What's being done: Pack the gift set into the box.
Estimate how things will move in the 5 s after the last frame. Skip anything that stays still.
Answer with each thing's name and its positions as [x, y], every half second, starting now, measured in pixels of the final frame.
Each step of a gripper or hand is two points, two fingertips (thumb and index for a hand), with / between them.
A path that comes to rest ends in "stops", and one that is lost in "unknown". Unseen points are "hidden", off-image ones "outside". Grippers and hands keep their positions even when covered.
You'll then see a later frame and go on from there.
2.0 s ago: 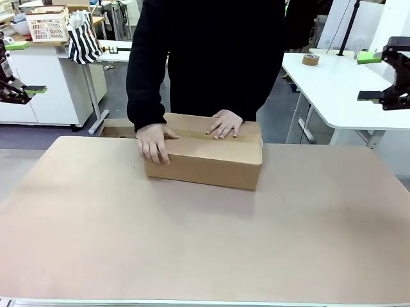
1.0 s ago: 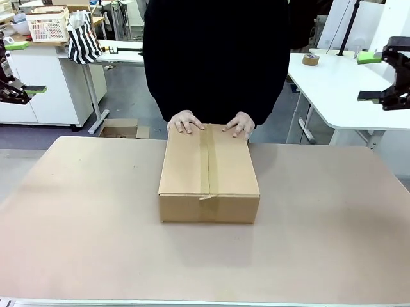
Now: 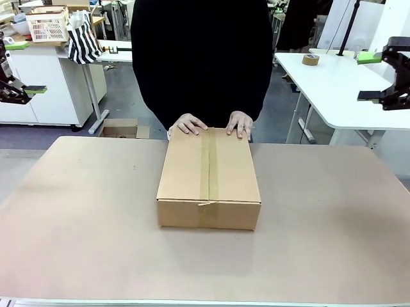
robot's left gripper: [25, 47]/[44, 88] [25, 47]/[44, 88] [87, 57]/[95, 78] [123, 83]/[122, 81] [135, 101]/[134, 86] [151, 165]/[155, 136] [161, 166]/[164, 137] [189, 170]/[190, 143] [187, 184]/[187, 159] stops
robot's right gripper: [357, 96]/[357, 61] [357, 96]/[357, 61] [293, 108]/[290, 89] [281, 130]/[296, 129] [271, 164]/[290, 179] [265, 164]/[276, 187] [250, 137]/[253, 159] [234, 160]/[239, 179] stops

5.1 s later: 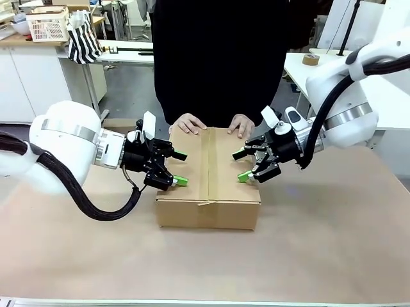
roll of brown tape: [311, 59] [311, 59] [311, 59] [300, 63] [274, 72] [247, 80] [228, 88] [223, 92] [218, 95] [211, 104] [210, 113]
hand on the left: [206, 129]/[197, 134] outside outside outside outside outside [231, 72]/[229, 80] [227, 75]/[223, 83] [222, 94]/[221, 102] [212, 139]/[219, 149] [210, 180]/[221, 191]
hand on the right: [229, 132]/[240, 137] [253, 103]/[260, 108] [277, 73]/[281, 78] [284, 57]/[285, 63] [264, 62]/[266, 67] [245, 66]/[247, 72] [230, 71]/[233, 77] [224, 72]/[229, 83] [218, 76]/[225, 89] [207, 88]/[218, 100] [207, 100]/[218, 110]

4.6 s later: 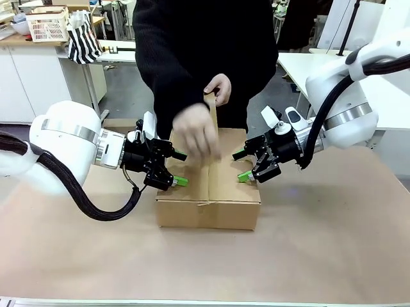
roll of brown tape: [210, 106] [210, 115] [211, 121] [210, 123] [209, 120] [211, 112] [211, 108] [209, 112] [208, 117] [209, 121] [229, 125]
hand on the left: [210, 148]/[218, 158] [211, 188]/[221, 199] [210, 214]/[222, 227] [215, 213]/[211, 222] [220, 190]/[214, 208] [218, 153]/[215, 172] [216, 127]/[215, 144] [214, 125]/[214, 140] [213, 128]/[214, 142] [214, 126]/[216, 139] [212, 126]/[216, 137]
hand on the right: [205, 91]/[216, 102] [208, 102]/[218, 112] [209, 110]/[220, 118] [208, 111]/[219, 120] [208, 108]/[218, 117] [209, 101]/[219, 110] [209, 98]/[219, 108] [208, 107]/[217, 117] [206, 113]/[216, 122] [205, 115]/[216, 124] [224, 119]/[234, 126]

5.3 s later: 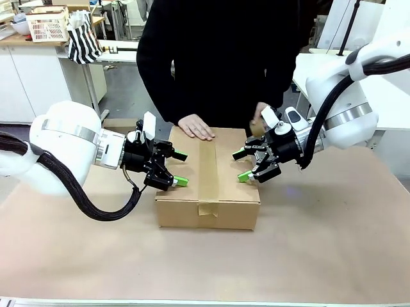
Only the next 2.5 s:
roll of brown tape: [258, 128] [266, 125] hidden hidden hidden hidden
hand on the left: [207, 127]/[214, 136] [229, 114]/[228, 123] outside outside outside outside
robot's right gripper: [233, 159]/[238, 179] [233, 159]/[238, 179] [233, 159]/[238, 179] [233, 159]/[238, 179] [233, 159]/[238, 179] [232, 156]/[234, 169]

